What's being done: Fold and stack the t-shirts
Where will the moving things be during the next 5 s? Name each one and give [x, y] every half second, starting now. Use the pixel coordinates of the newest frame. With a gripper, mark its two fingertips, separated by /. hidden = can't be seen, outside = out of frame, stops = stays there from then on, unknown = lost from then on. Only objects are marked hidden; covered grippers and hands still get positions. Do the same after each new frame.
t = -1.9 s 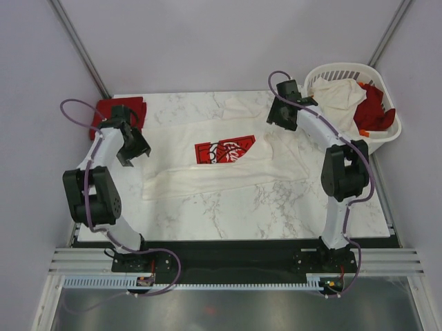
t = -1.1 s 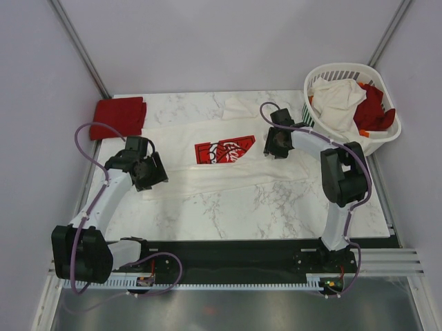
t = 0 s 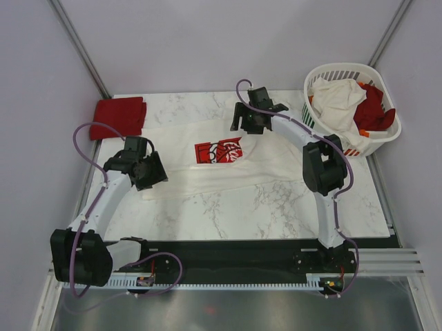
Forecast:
robot's right gripper: [232, 129]/[248, 132] [230, 94]/[247, 98] [238, 100]/[255, 103] [241, 102]/[246, 103] [239, 104]/[239, 104] [236, 76]/[242, 77] [249, 96]/[265, 99] [255, 106]/[266, 109] [280, 126]/[280, 126] [274, 116]/[289, 121] [264, 106]/[279, 111]

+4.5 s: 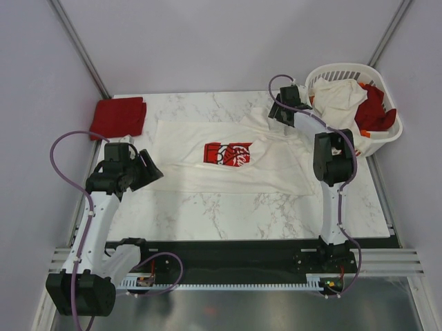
robot's left gripper: [148, 181]/[161, 174] [148, 180]/[161, 174] [146, 180]/[159, 173] [146, 180]/[159, 173] [144, 163]/[157, 156] [154, 127]/[164, 122] [155, 117]/[168, 114] [155, 125]/[167, 122] [162, 121]/[162, 121] [160, 121]/[160, 121] [150, 122]/[150, 122]
robot's right gripper: [274, 115]/[289, 121] [264, 106]/[279, 111] [265, 110]/[266, 111] [265, 108]/[265, 108] [263, 90]/[263, 90] [263, 103]/[263, 103] [262, 112]/[262, 112] [262, 112]/[262, 112] [262, 112]/[262, 112] [264, 99]/[264, 99] [272, 106]/[272, 106]

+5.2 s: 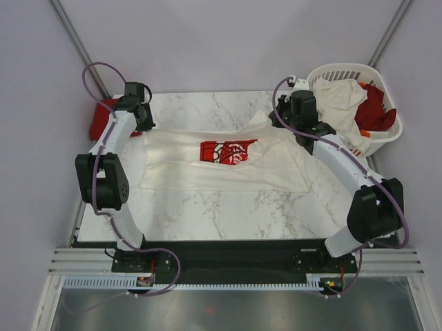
white t-shirt with red print: [227, 158] [226, 169] [226, 170] [227, 171] [227, 171] [227, 171] [225, 168] [224, 165] [224, 165] [220, 161] [210, 150]
robot's left gripper: [148, 129]/[148, 129] [147, 152]/[147, 152] [142, 162]/[149, 160] [124, 150]/[143, 143] [138, 164]/[155, 159] [148, 156]/[148, 156] [143, 141]/[143, 141] [137, 142]/[149, 135] [146, 159]/[158, 151] [155, 180]/[167, 171] [193, 206]/[207, 200]
robot's right gripper: [271, 115]/[271, 115] [278, 146]/[278, 146] [277, 173]/[290, 176] [278, 174]/[298, 180] [277, 174]/[296, 181] [278, 175]/[296, 181] [278, 173]/[294, 179] [275, 172]/[293, 178] [275, 177]/[294, 183] [265, 152]/[282, 159] [230, 104]/[245, 110]

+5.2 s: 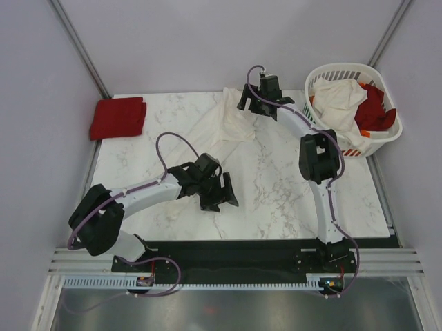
white t-shirt with red print: [207, 148] [206, 149] [204, 150] [204, 150] [224, 157] [240, 162] [243, 164] [243, 164] [243, 165] [243, 161] [242, 147]
robot's left gripper: [220, 209]/[237, 203] [184, 168]/[203, 158] [152, 167]/[173, 158] [150, 172]/[171, 164] [151, 175]/[172, 167] [166, 189]/[186, 183] [197, 217]/[217, 216] [216, 224]/[235, 223] [228, 227]/[228, 227] [233, 217]/[233, 217] [221, 181]/[222, 181]
robot's right gripper: [239, 106]/[257, 110] [239, 140]/[258, 145] [194, 186]/[212, 189] [196, 186]/[200, 187] [211, 188]/[211, 188] [259, 187]/[278, 195] [266, 194]/[286, 201] [260, 220]/[275, 223] [270, 227]/[270, 227] [267, 206]/[267, 206] [264, 170]/[264, 170]

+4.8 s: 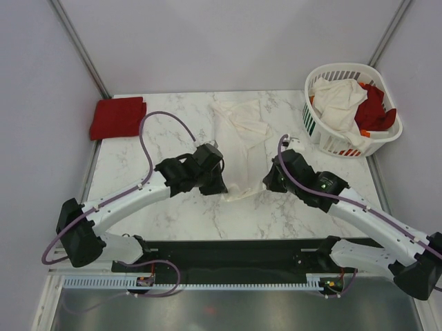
robot's left gripper: [226, 190]/[226, 190] [222, 164]/[223, 164] [223, 152]/[225, 152] [202, 138]/[215, 136] [224, 163]/[234, 164] [218, 186]/[226, 185] [203, 196]/[212, 195] [220, 146]/[226, 146] [215, 122]/[221, 121] [206, 119]/[221, 115] [192, 130]/[209, 127]
robot's right gripper: [265, 180]/[265, 180] [265, 153]/[265, 153] [263, 146]/[264, 146] [264, 120]/[285, 125] [251, 141]/[251, 141] [266, 145]/[266, 145] [271, 141]/[279, 144] [265, 131]/[271, 132] [255, 164]/[259, 164] [254, 163]/[270, 163] [260, 174]/[280, 175]

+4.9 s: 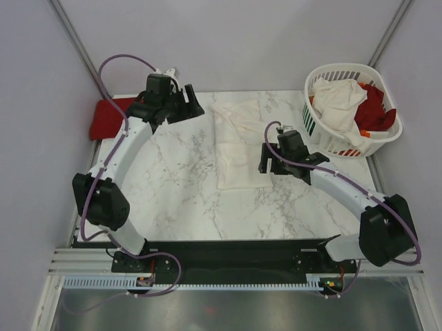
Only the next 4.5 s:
white t-shirt with red print: [242, 144] [242, 144] [242, 144] [242, 145] [243, 149] [240, 161] [238, 149] [235, 146] [230, 137] [226, 135]
robot's left gripper: [188, 118]/[205, 113] [208, 195]/[224, 193] [213, 189]/[224, 187] [218, 184]/[222, 183] [219, 185]/[219, 185] [217, 189]/[217, 189] [217, 164]/[217, 164] [213, 134]/[213, 134] [208, 120]/[208, 120] [192, 122]/[206, 112]
robot's right gripper: [259, 167]/[279, 168] [261, 182]/[280, 183] [261, 178]/[277, 180] [264, 181]/[273, 182] [266, 187]/[266, 187] [271, 193]/[271, 193] [268, 160]/[268, 160] [262, 134]/[262, 134] [253, 119]/[253, 119] [244, 109]/[256, 116]

